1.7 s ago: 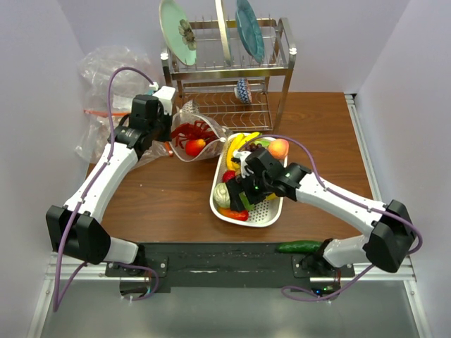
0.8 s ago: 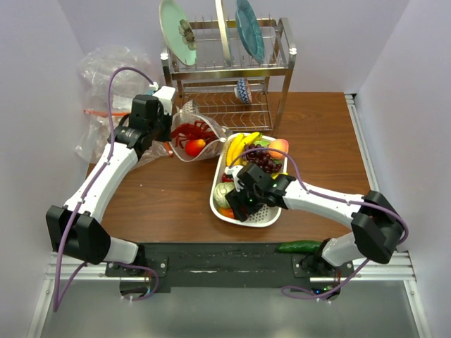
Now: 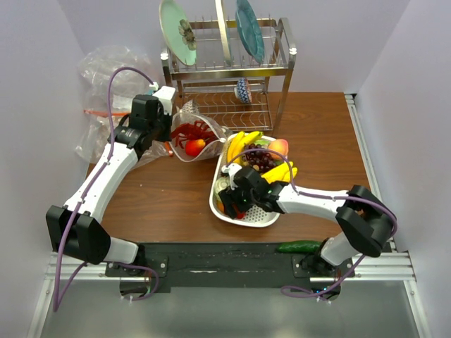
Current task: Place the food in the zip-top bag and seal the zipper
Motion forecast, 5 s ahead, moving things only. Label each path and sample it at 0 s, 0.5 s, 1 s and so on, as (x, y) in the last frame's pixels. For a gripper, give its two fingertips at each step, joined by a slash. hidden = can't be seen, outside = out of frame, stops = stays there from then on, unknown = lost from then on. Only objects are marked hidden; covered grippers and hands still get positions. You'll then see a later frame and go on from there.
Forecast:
orange-red mango: (231, 210) (239, 213) (250, 213) (256, 213) (259, 213) (260, 213) (259, 213) (260, 213) (259, 213) (258, 211) (256, 210)
green cabbage: (227, 189) (231, 192) (238, 193) (243, 193) (246, 193) (243, 196) (231, 203) (231, 204) (230, 204) (228, 204) (226, 203)
small yellow banana bunch: (278, 175) (271, 186) hidden hidden hidden hidden (266, 190) hidden (269, 185) stops
robot's right gripper: (225, 213)/(239, 202) (234, 216)/(245, 206) (245, 217)/(258, 206) (250, 212)/(263, 201) (260, 216)/(274, 204) (258, 219)/(276, 204) (244, 201)/(263, 188) (258, 215)/(273, 205) (250, 218)/(269, 206) (242, 217)/(260, 206) (243, 214)/(254, 207)

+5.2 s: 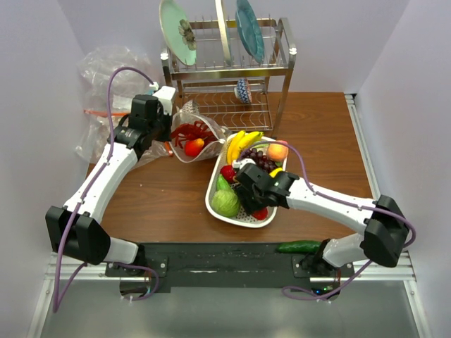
orange-red mango: (255, 209) (250, 190) (206, 159) (193, 145) (198, 131) (185, 127) (191, 131) (191, 139) stops
red toy lobster: (193, 133) (193, 133) (193, 133) (192, 131) (192, 125) stops
robot's right gripper: (247, 208)/(260, 201) (244, 189)/(258, 182) (198, 157)/(210, 148) (186, 146)/(197, 136) (192, 133)/(204, 124) (181, 136)/(188, 123) (191, 139)/(197, 125) (198, 140)/(208, 122) (221, 175)/(235, 160) (223, 195)/(241, 185) (211, 205)/(230, 193)

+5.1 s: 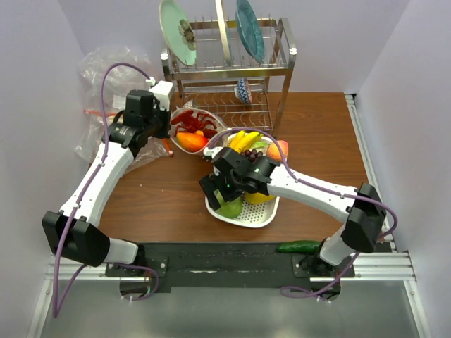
red apple: hidden hidden (227, 175) (227, 175) (228, 176) (229, 176) (230, 177) (230, 172) (224, 156) (209, 143) (205, 139)
green cabbage: (228, 204) (239, 206) (248, 205) (248, 210) (246, 209) (245, 209) (246, 210) (245, 210) (237, 208) (233, 207) (233, 206)
robot's right gripper: (211, 205)/(232, 191) (229, 204)/(243, 194) (242, 202)/(259, 190) (239, 201)/(257, 188) (223, 181)/(237, 171) (217, 174)/(231, 165) (221, 177)/(234, 169) (225, 175)/(236, 168) (220, 154)/(232, 147) (201, 136)/(214, 128) (199, 139)/(217, 127)

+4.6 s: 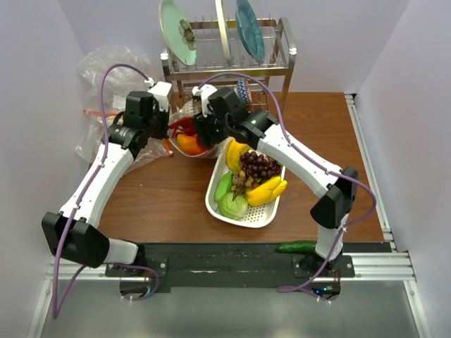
clear zip-top bag: (196, 134) (196, 134) (195, 136) (193, 142) (190, 148) (190, 148) (190, 148) (190, 147) (185, 148) (173, 157) (179, 170)
orange-red mango: (192, 144) (192, 144) (190, 147) (187, 154) (185, 161) (185, 161) (185, 161) (185, 161) (181, 159) (169, 158) (174, 177)
red apple: (205, 141) (205, 138) (208, 142) (206, 152) (202, 163) (202, 163) (202, 163) (202, 162) (198, 163) (188, 169) (197, 180)
red toy lobster: (192, 129) (192, 129) (191, 131) (189, 139) (186, 149) (186, 149) (186, 149) (186, 149) (184, 148) (178, 148) (180, 158)
red-yellow pear: hidden hidden (195, 144) (193, 149) (192, 156) (192, 156) (192, 156) (191, 156) (185, 157) (160, 163) (172, 179)
robot's left gripper: (167, 127)/(167, 127) (167, 127)/(167, 127) (167, 127)/(167, 127) (167, 128)/(167, 128) (167, 128)/(167, 128) (167, 129)/(167, 129) (167, 129)/(167, 129) (167, 129)/(167, 129) (160, 127)/(160, 127) (136, 111)/(136, 111) (138, 136)/(149, 138)
robot's right gripper: (200, 139)/(212, 131) (199, 138)/(217, 125) (214, 134)/(230, 120) (234, 163)/(248, 148) (219, 162)/(227, 149) (218, 177)/(223, 161) (212, 184)/(215, 173) (209, 171)/(211, 166) (210, 166)/(210, 166) (203, 163)/(203, 163) (205, 175)/(205, 174)

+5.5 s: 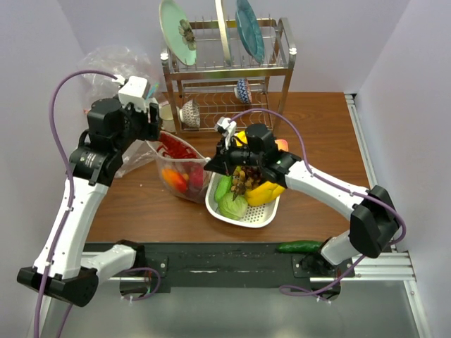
red toy lobster: (178, 153) (179, 158) (177, 160) (176, 161) (176, 162) (176, 163) stops
red-yellow pear: (176, 180) (177, 181) (177, 183) (177, 185) (177, 186) (177, 187) stops
robot's left gripper: (142, 115)/(161, 120) (189, 144)/(197, 159) (199, 153)/(202, 168) (202, 159)/(202, 163) (202, 162)/(202, 162) (202, 162)/(202, 162) (201, 161)/(201, 161) (200, 161)/(200, 161) (200, 162)/(200, 162) (201, 156)/(203, 167) (205, 160)/(206, 167)

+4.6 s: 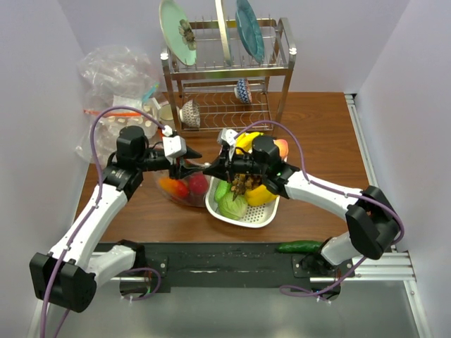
clear zip-top bag: (180, 175) (180, 175) (181, 176) (183, 179) (185, 176) (184, 170) (182, 170) (182, 179) (182, 187) stops
orange-red mango: (174, 187) (173, 187) (174, 188) (174, 188) (175, 182) (175, 181) (176, 184) (177, 190) (178, 196) (175, 197) (171, 198)
red apple: (198, 184) (198, 186) (199, 186) (200, 185) (202, 177) (203, 167) (202, 163) (200, 171) (197, 178) (200, 184) (203, 189)
red toy lobster: (178, 165) (178, 165) (178, 167) (180, 172) (181, 169) (177, 166) (173, 169) (174, 176) (175, 183) (174, 180) (174, 177)
red-yellow pear: (177, 189) (177, 190) (177, 192) (178, 196) (179, 192) (180, 189) (181, 190) hidden hidden hidden (172, 208)
robot's left gripper: (202, 156)/(204, 167) (205, 161)/(206, 167) (206, 165)/(206, 165) (203, 161)/(203, 161) (193, 151)/(193, 151) (180, 147)/(180, 147) (181, 153)/(181, 153) (189, 161)/(189, 161) (190, 165)/(190, 165) (184, 156)/(189, 166) (152, 125)/(171, 145)
robot's right gripper: (203, 172)/(203, 172) (201, 175)/(201, 175) (202, 174)/(202, 174) (211, 167)/(211, 167) (216, 157)/(216, 157) (215, 143)/(215, 143) (207, 149)/(214, 139) (202, 160)/(202, 143) (191, 178)/(189, 166) (190, 171)/(190, 171) (187, 170)/(187, 169)

